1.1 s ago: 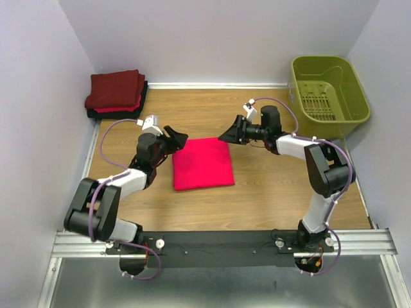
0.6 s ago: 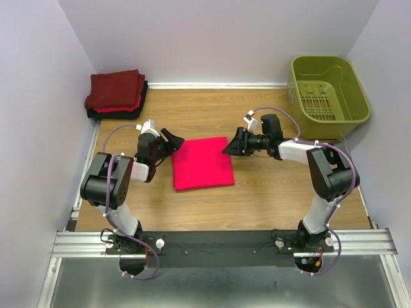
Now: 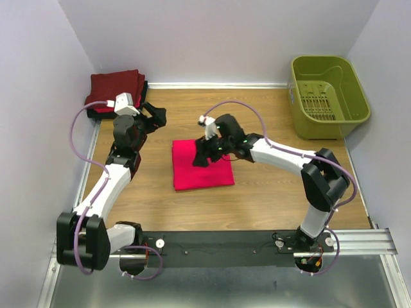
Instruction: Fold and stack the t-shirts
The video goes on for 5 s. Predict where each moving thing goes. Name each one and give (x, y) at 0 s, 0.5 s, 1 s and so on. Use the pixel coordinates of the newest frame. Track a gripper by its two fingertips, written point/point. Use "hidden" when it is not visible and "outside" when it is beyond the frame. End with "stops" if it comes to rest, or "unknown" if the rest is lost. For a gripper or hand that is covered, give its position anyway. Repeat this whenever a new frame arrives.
folded bright pink t-shirt: (202, 164) (202, 164) (202, 164) (202, 164) (200, 164) (200, 163) (201, 163) (200, 162) (197, 159) (178, 129) (159, 101)
robot's left gripper: (147, 115)/(163, 109) (131, 147)/(150, 139) (131, 158)/(150, 150) (135, 161)/(153, 153) (159, 172)/(172, 162) (166, 173)/(176, 161) (174, 169)/(184, 159) (177, 168)/(179, 166) (176, 156)/(176, 156) (163, 115)/(163, 115) (145, 86)/(145, 86)
robot's right gripper: (194, 164)/(203, 157) (174, 186)/(181, 174) (176, 192)/(182, 181) (180, 184)/(180, 184) (180, 177)/(180, 177) (181, 179)/(181, 179) (181, 178)/(181, 178) (181, 180)/(181, 180) (188, 184)/(201, 168) (227, 171)/(244, 161) (231, 172)/(248, 161)

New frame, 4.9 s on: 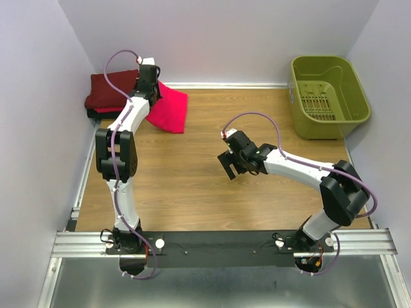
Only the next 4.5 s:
folded bright pink t-shirt: (166, 108) (138, 81) (122, 74) (116, 76) (110, 78) (112, 83) stops
robot's left gripper: (150, 94)/(150, 94) (127, 65)/(127, 65) (94, 63)/(94, 63) (91, 76)/(91, 76) (84, 76)/(85, 76) (83, 69)/(102, 68) (118, 57)/(141, 53) (78, 120)/(105, 111) (70, 163)/(91, 147) (71, 166)/(90, 149)
robot's right gripper: (231, 172)/(248, 161) (232, 170)/(249, 160) (232, 172)/(249, 161) (233, 173)/(250, 162) (232, 172)/(249, 161) (235, 165)/(253, 156) (272, 126)/(295, 128) (312, 128)/(338, 136) (317, 143)/(344, 150) (318, 143)/(344, 148)

